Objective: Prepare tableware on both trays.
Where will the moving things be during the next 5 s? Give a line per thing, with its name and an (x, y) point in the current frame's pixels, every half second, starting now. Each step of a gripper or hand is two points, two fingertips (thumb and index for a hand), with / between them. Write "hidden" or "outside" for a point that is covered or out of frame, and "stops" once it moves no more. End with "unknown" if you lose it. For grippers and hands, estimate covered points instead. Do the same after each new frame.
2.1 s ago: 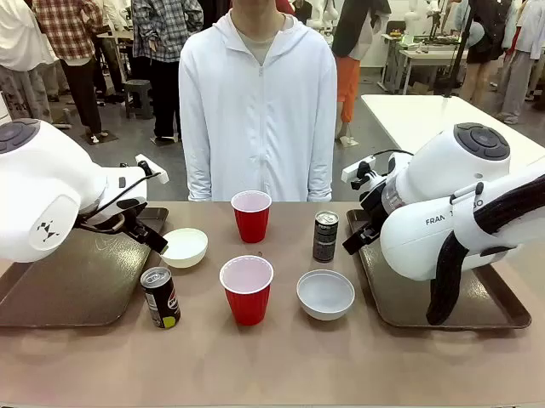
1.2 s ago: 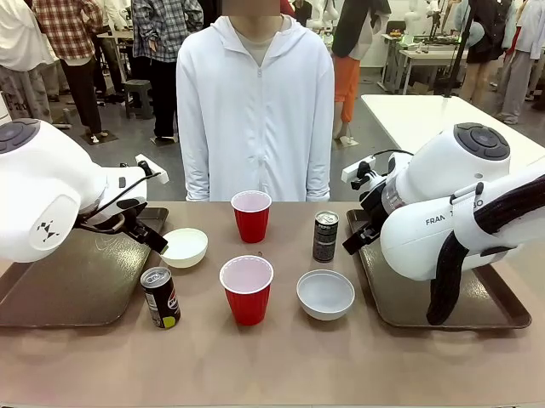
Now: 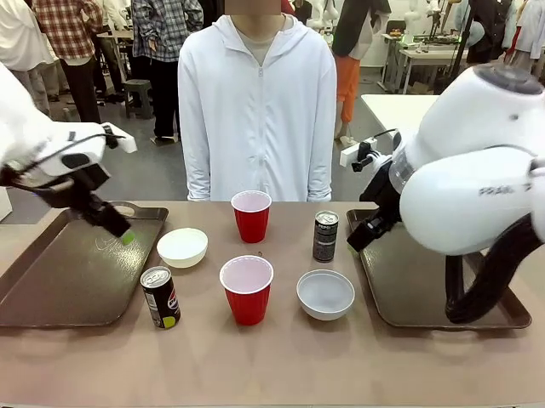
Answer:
red plastic cup: (251, 216) (251, 216) (251, 216) (251, 216) (251, 216) (251, 216) (251, 216) (251, 216) (251, 216) (252, 172) (255, 110)
hand on the right: outside outside outside outside outside outside outside (277, 176)/(281, 180) (255, 198)/(267, 204) (242, 170)/(248, 181) (241, 114)/(237, 128)
robot's left gripper: (126, 243)/(97, 225) (87, 279)/(62, 262) (87, 273)/(65, 260) (6, 211)/(14, 229) outside outside outside outside outside (2, 214)/outside (111, 225)/(72, 231)
robot's right gripper: (385, 232)/(354, 253) (406, 262)/(371, 275) (408, 262)/(373, 272) (480, 241)/(463, 217) outside outside outside stops

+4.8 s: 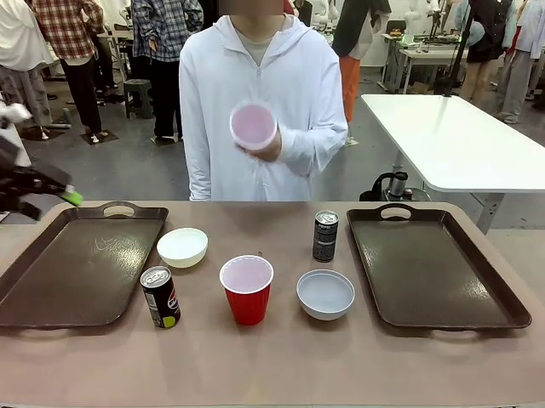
red plastic cup: (253, 127) (276, 104) (375, 165) (434, 209) (435, 215) stops
white bowl: (182, 247) (182, 247) (182, 247) (182, 247) (182, 247) (182, 247) (182, 247) (184, 245) (183, 244) (173, 230) (124, 223)
hand on the left: outside outside outside outside outside outside outside outside outside (229, 197)/(221, 210) (256, 251)/(221, 284)
hand on the right: (240, 130)/(237, 145) (260, 108)/(261, 122) (355, 160)/(380, 175) (409, 199)/(451, 213) outside outside outside outside outside outside outside
robot's left gripper: (79, 204)/(43, 217) (137, 253)/(95, 251) (157, 243)/(116, 237) (159, 243)/(118, 238) (180, 234)/(145, 233) (184, 234)/(156, 233) (170, 243)/(158, 243) (165, 241)/(164, 241) (162, 240)/(161, 240) (154, 220)/(154, 220) (99, 218)/(98, 218)

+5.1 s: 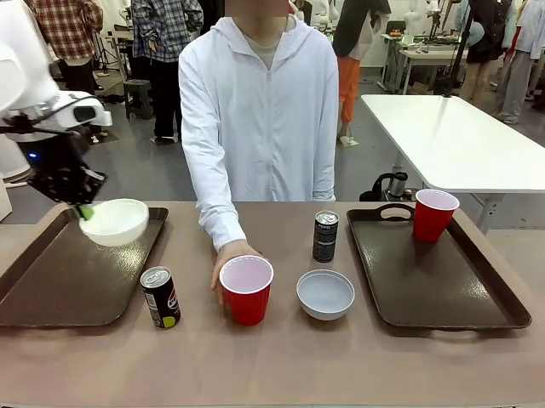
red plastic cup: (247, 289) (244, 280) (176, 212) (116, 221) (91, 224) stops
white bowl: (114, 222) (66, 210) (65, 218) (20, 268) (19, 281) (52, 267) (80, 261) (83, 265) stops
hand on the left: (261, 262)/(221, 299) (258, 258)/(225, 289) (192, 198)/(158, 214) (138, 217)/(105, 219) (101, 195)/(84, 192) (102, 180)/(96, 180) outside outside outside outside outside
robot's left gripper: (85, 216)/(84, 216) (38, 206)/(37, 206) (38, 216)/(37, 216) outside outside (34, 261)/(33, 261) (57, 258)/(56, 258) (69, 261)/(49, 260) (71, 256)/(39, 254) (61, 256)/(23, 251) (51, 247)/(9, 242)

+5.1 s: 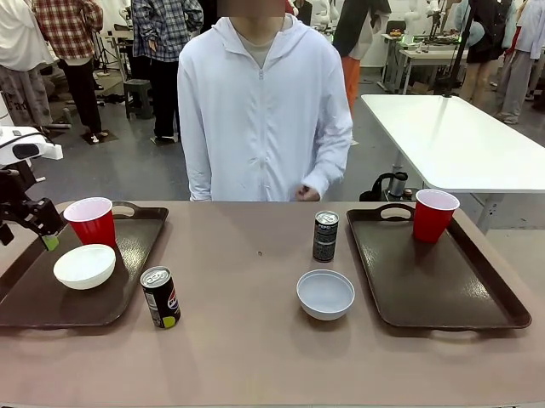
black Pepsi can: (325, 236) (325, 236) (325, 236) (313, 223) (251, 122) (250, 100) (287, 158) (328, 189) (368, 220) (401, 245) (401, 245)
hand on the right: (298, 192)/(300, 198) (317, 197)/(342, 212) (309, 238)/(330, 241) (297, 224)/(313, 230) (238, 126)/(238, 131) (238, 104)/(235, 108) (276, 150)/(275, 155) (302, 162)/(305, 167) (329, 175)/(335, 180) (350, 184)/(359, 190) outside
robot's left gripper: (51, 247)/(10, 242) (54, 248)/(14, 243) (27, 215)/(2, 224) outside outside outside stops
robot's right gripper: outside outside outside (517, 254)/(486, 223) (438, 245)/(398, 230) (432, 242)/(393, 229) (415, 254)/(375, 250) (494, 288)/(450, 288) (528, 302)/(485, 303) (468, 273)/(427, 272) (391, 258)/(353, 258)

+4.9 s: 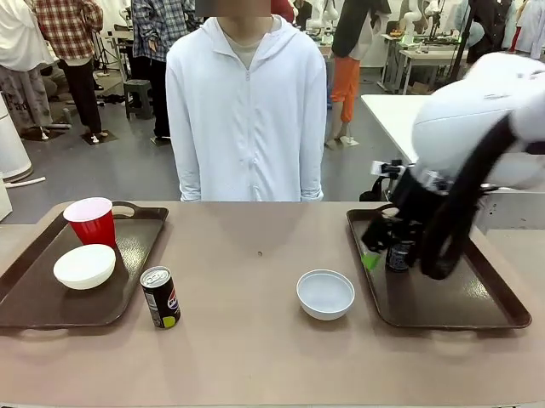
light grey bowl: (325, 294) (325, 294) (325, 294) (325, 294) (325, 294) (323, 293) (320, 290) (335, 283) (380, 269) (423, 262) (443, 274)
black Pepsi can with lime mark: (160, 298) (160, 298) (160, 298) (160, 298) (160, 298) (160, 298) (160, 298) (155, 280) (142, 237) (134, 214) (135, 218)
hand on the left: outside outside outside outside (215, 176)/(215, 185) (205, 208)/(196, 217) (189, 261)/(164, 270) (172, 275)/(140, 284) (156, 231)/(127, 238) (149, 207)/(119, 213) (171, 207)/(147, 210)
robot's right gripper: (403, 263)/(364, 263) (373, 248)/(335, 249) (376, 247)/(337, 248) (377, 262)/(337, 261) (373, 277)/(333, 276) (349, 288)/(334, 287) (343, 288)/(339, 288) (346, 283)/(344, 283) (391, 261)/(389, 261) (457, 260)/(455, 260) (469, 273)/(468, 272)

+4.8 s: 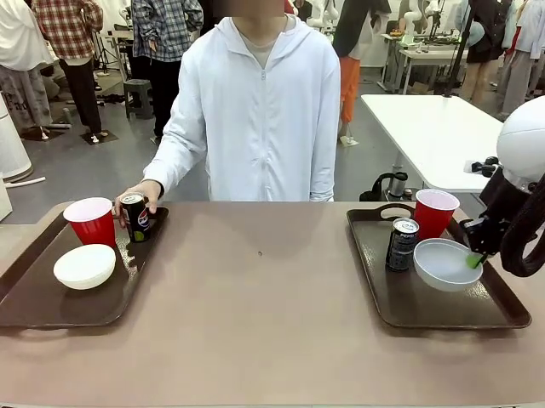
light grey bowl: (448, 264) (435, 288) (432, 292) stops
hand on the left: (153, 211)/(119, 216) (198, 201)/(188, 201) outside outside outside outside outside outside outside outside outside
robot's right gripper: (473, 266)/(471, 265) (459, 288)/(457, 288) (466, 289)/(444, 288) (476, 276)/(440, 275) (492, 258)/(445, 256) (495, 255)/(446, 252) (494, 256)/(446, 253) (501, 251)/(457, 236) outside outside outside

